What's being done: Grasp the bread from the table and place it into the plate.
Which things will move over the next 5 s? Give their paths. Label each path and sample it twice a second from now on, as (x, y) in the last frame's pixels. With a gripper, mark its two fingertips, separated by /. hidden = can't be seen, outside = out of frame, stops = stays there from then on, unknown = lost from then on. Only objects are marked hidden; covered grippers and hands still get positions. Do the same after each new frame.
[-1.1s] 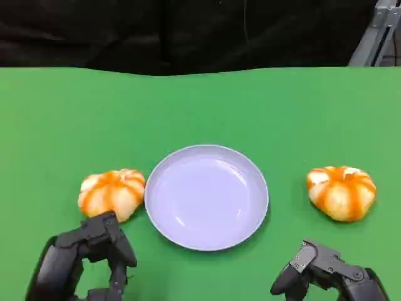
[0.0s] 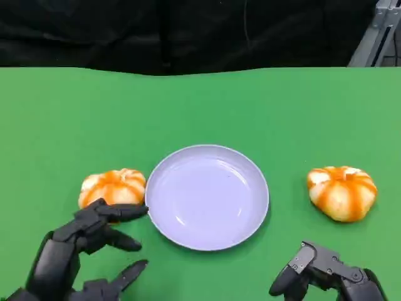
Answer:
orange-striped bread bun: (112, 195) (112, 195) (112, 195) (113, 194) (113, 193) (113, 191) (112, 178) (126, 165) (164, 165) (188, 173) (209, 182)
left gripper: (146, 262)/(148, 209) (133, 235)/(140, 176) (124, 219)/(133, 159) (119, 217)/(129, 165) (115, 215)/(125, 170) (110, 212)/(122, 174) (109, 204)/(119, 165) (127, 197)/(132, 153) (165, 198)/(170, 153) (179, 204)/(191, 156) (188, 211)/(207, 159)
right gripper: (289, 295)/(271, 293) (288, 294)/(268, 292) (286, 294)/(266, 291) (285, 295)/(264, 292) (284, 296)/(263, 293) (283, 296)/(263, 294) (284, 298)/(263, 295) (284, 299)/(263, 297) (283, 299)/(262, 297) (281, 299)/(261, 297) (280, 300)/(259, 298)

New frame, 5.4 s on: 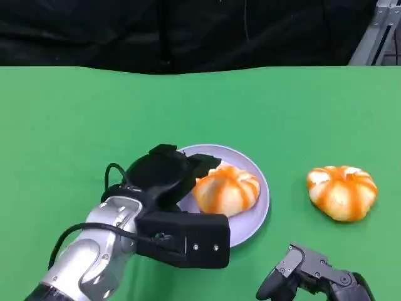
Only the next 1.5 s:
left gripper: (195, 216)/(221, 161) (164, 227)/(188, 192) (132, 238)/(155, 222) (107, 246)/(128, 246)

